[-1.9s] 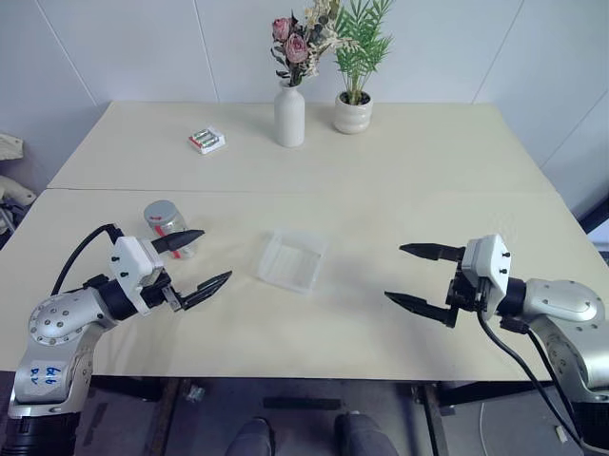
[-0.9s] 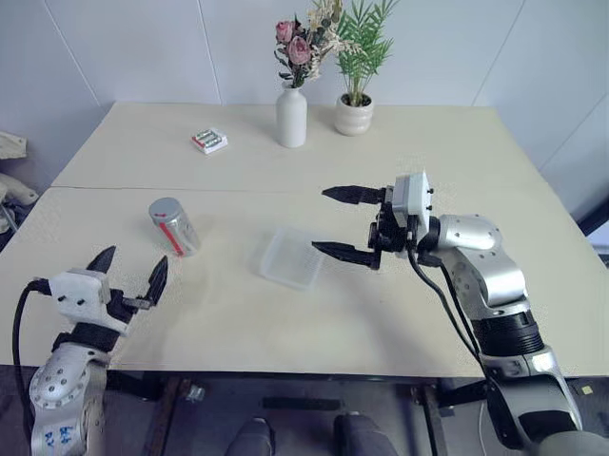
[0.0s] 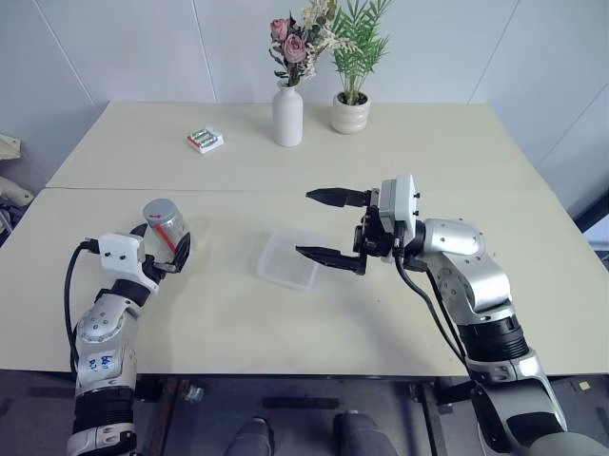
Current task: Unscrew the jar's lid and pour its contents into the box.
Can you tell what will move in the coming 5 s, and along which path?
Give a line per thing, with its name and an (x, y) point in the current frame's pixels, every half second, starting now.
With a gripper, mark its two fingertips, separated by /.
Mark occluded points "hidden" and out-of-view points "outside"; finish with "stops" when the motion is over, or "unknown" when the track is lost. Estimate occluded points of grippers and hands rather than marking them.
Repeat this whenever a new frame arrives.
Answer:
silver jar with red stripe: (170, 230) (170, 230) (183, 231) (231, 235) (271, 242) (284, 242) (288, 244) (292, 246) (296, 249) (300, 258) (301, 259)
gray lid with red arrow: (160, 211) (160, 211) (174, 212) (224, 212) (267, 218) (281, 218) (286, 221) (290, 223) (296, 225) (302, 234) (303, 237)
left gripper: (149, 222)/(189, 233) (149, 210)/(194, 219) (165, 215)/(200, 221) (214, 215)/(246, 230) (259, 219)/(284, 244) (273, 218)/(293, 248) (277, 221)/(295, 250) (281, 222)/(303, 252) (285, 224)/(308, 254) (292, 232)/(316, 265) (294, 234)/(316, 267)
right gripper: (305, 195)/(295, 248) (307, 198)/(295, 250) (306, 196)/(293, 246) (287, 181)/(269, 231) (281, 180)/(259, 225) (280, 195)/(257, 237) (278, 201)/(255, 243) (279, 203)/(260, 236) (281, 206)/(268, 236) (280, 219)/(279, 252) (276, 222)/(281, 258)

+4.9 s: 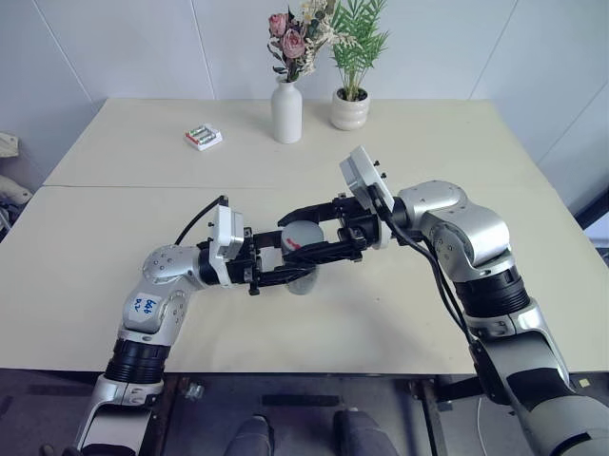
right gripper: (277, 223)/(282, 257) (273, 217)/(279, 262) (277, 206)/(281, 256) (277, 201)/(279, 251) (276, 200)/(277, 247) (280, 198)/(280, 243) (316, 190)/(312, 230) (318, 181)/(319, 222) (287, 204)/(288, 246) (276, 209)/(277, 252) (285, 204)/(285, 247)

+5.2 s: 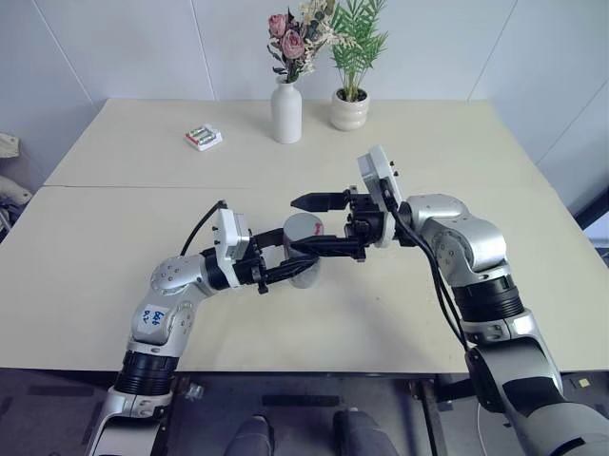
right gripper: (290, 203)/(289, 245) (305, 204)/(303, 244) (333, 195)/(327, 227) (316, 199)/(314, 235) (300, 199)/(298, 238) (295, 199)/(293, 239) (290, 199)/(287, 240) (315, 187)/(312, 223) (319, 180)/(316, 215) (285, 197)/(286, 240) (281, 205)/(281, 247)

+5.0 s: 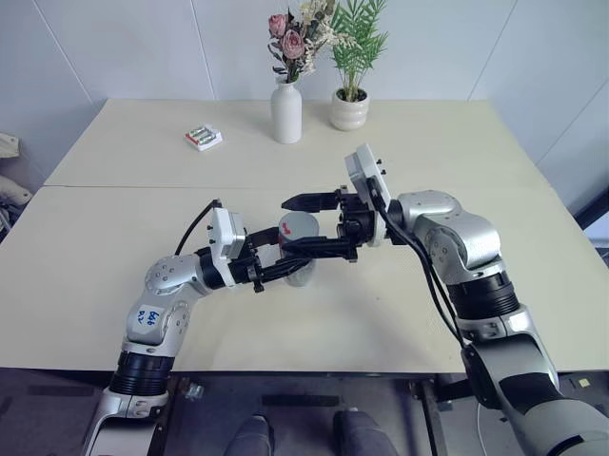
silver jar with red stripe: (298, 252) (298, 252) (298, 252) (290, 253) (280, 247) (280, 241) (254, 216) (234, 183) (257, 179) (280, 174) (265, 166)
gray lid with red arrow: (299, 228) (299, 227) (297, 206) (350, 196) (408, 224) (411, 246) (407, 251) (409, 250) hidden hidden hidden
left gripper: (289, 231)/(314, 256) (289, 231)/(314, 256) (289, 230)/(313, 255) (282, 233)/(307, 256) (272, 228)/(297, 250) (270, 221)/(296, 244) (246, 197)/(272, 218) (229, 168)/(252, 185) (260, 171)/(275, 185) (292, 175)/(299, 184) (274, 161)/(286, 176)
right gripper: (281, 205)/(281, 247) (279, 208)/(279, 247) (277, 193)/(278, 222) (334, 183)/(328, 204) (402, 212)/(385, 225) (409, 232)/(386, 246) (388, 222)/(374, 253) (346, 223)/(344, 268) (339, 221)/(333, 263) (332, 220)/(322, 258) (329, 220)/(317, 255)

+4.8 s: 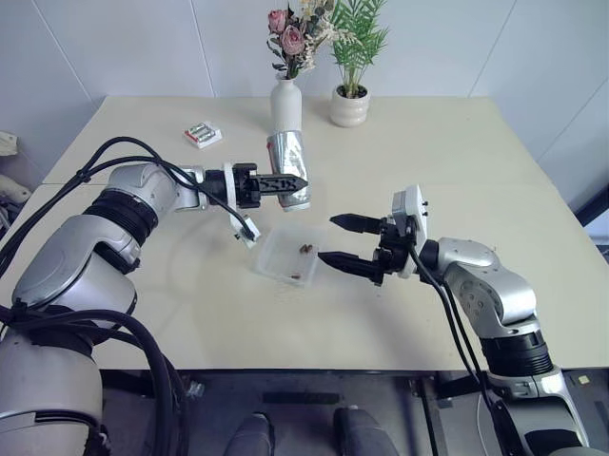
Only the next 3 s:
silver jar with red stripe: (288, 171) (231, 160) (142, 198) (137, 219) (141, 220) stops
left gripper: (304, 176)/(308, 183) (229, 140)/(253, 165) (116, 182)/(152, 185) (115, 202)/(149, 205) (114, 219)/(153, 231) (112, 236)/(156, 256) (138, 241)/(178, 276)
right gripper: (329, 219)/(318, 255) (328, 220)/(317, 256) (317, 212)/(309, 257) (304, 218)/(298, 266) (317, 222)/(311, 271) (330, 227)/(325, 276) (344, 228)/(341, 277)

